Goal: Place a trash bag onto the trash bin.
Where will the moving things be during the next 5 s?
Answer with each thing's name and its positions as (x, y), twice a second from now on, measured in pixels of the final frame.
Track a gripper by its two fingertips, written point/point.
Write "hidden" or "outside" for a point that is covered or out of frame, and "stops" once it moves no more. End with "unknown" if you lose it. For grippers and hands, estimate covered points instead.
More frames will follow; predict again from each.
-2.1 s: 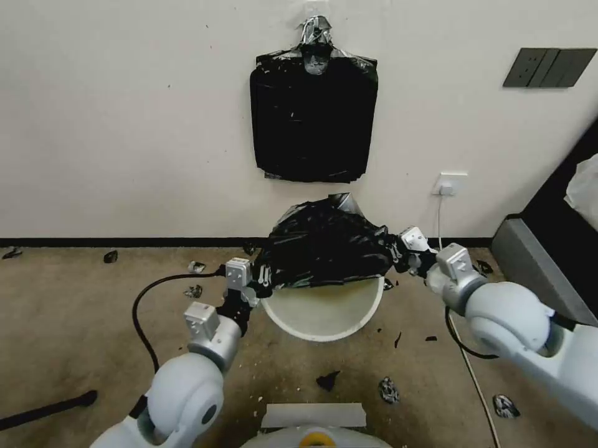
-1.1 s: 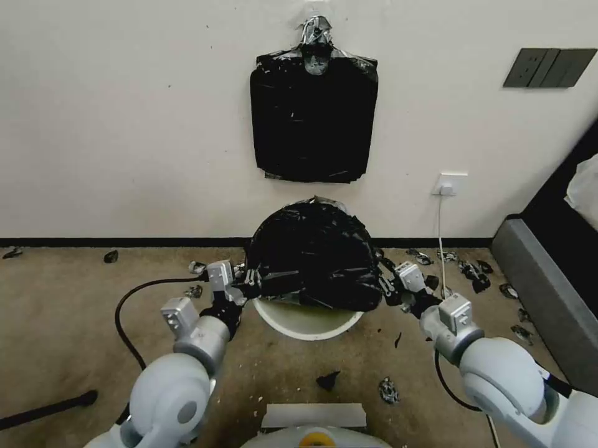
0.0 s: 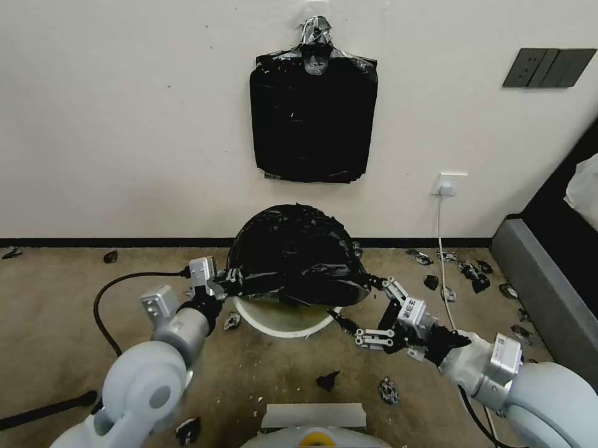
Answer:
black trash bag: (298, 259) (302, 266) (306, 273) (308, 278) (303, 276) (298, 275) (298, 275) (313, 283) (315, 287) (316, 289) (318, 292)
white round trash bin: (288, 279) (292, 281) (297, 284) (300, 285) (298, 284) (295, 283) (298, 284) (312, 290) (314, 293) (315, 295) (317, 299)
robot's left gripper: (244, 260)/(245, 260) (252, 262)/(253, 261) (253, 262)/(254, 262) (257, 273)/(258, 273) (255, 277)/(256, 277) (244, 271)/(245, 270) (244, 268)/(245, 267) (269, 273)/(270, 273) (266, 273)/(267, 273) (267, 275)/(268, 275) (268, 278)/(270, 277)
robot's right gripper: (355, 274)/(331, 312) (344, 287)/(336, 301) (329, 325)/(329, 325) (335, 341)/(335, 342) (343, 335)/(340, 345) (360, 321)/(344, 355) (351, 310)/(336, 320) (337, 299)/(337, 299) (306, 284)/(306, 284) stops

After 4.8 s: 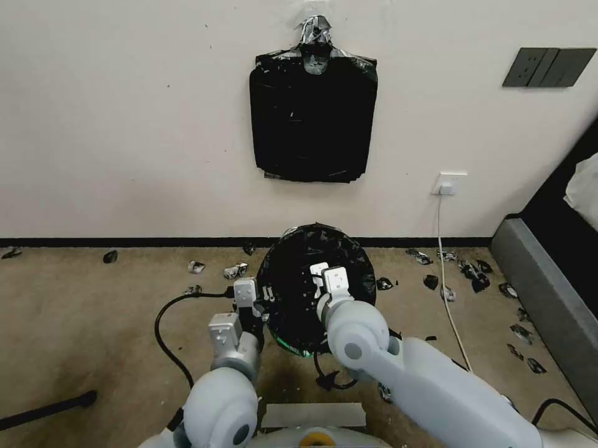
black trash bag: (317, 290) (320, 295) (323, 295) (325, 295) (326, 297) (324, 299) (321, 312) (320, 309) (320, 302) stops
white round trash bin: (316, 297) (319, 301) (321, 301) (322, 301) (323, 303) (321, 305) (320, 315) (320, 313) (320, 307) stops
robot's left gripper: (267, 275)/(268, 275) (270, 280)/(271, 280) (272, 282)/(273, 281) (272, 282)/(274, 282) (272, 282)/(273, 282) (271, 286)/(272, 286) (273, 304)/(275, 303) (274, 308)/(280, 306) (250, 289)/(278, 282) (194, 250)/(240, 251) (172, 277)/(222, 276)
robot's right gripper: (311, 285)/(311, 285) (309, 287)/(309, 287) (314, 288)/(314, 288) (318, 289)/(318, 289) (317, 292)/(317, 292) (317, 289)/(315, 290) (339, 300)/(314, 309) (359, 296)/(320, 307) (371, 286)/(331, 294) (416, 257)/(373, 262) (461, 275)/(412, 275)

